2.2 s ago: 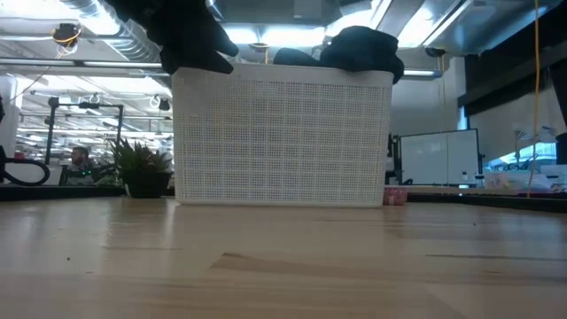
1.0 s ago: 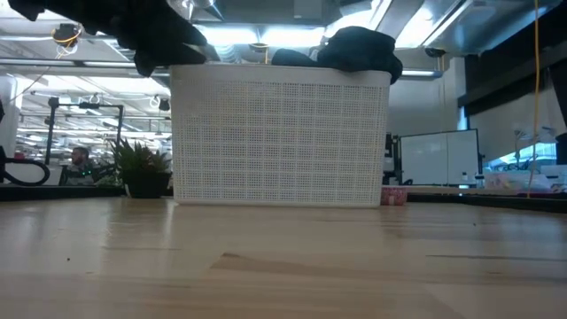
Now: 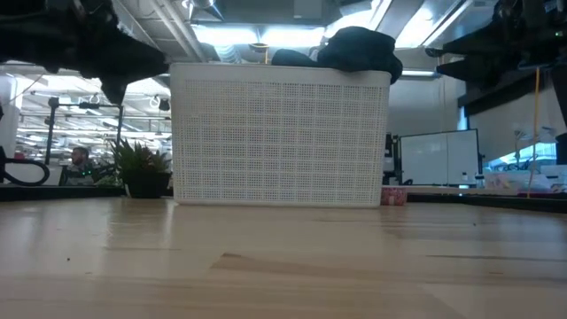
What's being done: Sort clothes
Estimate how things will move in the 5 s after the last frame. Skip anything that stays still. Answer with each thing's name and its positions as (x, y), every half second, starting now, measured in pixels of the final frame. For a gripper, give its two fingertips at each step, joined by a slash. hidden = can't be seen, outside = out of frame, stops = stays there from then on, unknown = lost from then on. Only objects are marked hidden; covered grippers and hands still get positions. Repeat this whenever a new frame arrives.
left gripper: (167, 58)/(168, 68) (147, 54)/(147, 59) (145, 61)/(145, 65) stops
right gripper: (441, 49)/(437, 69) (442, 58)/(438, 77) (440, 71)/(436, 89) (436, 88)/(434, 97) (433, 93)/(433, 98) stops

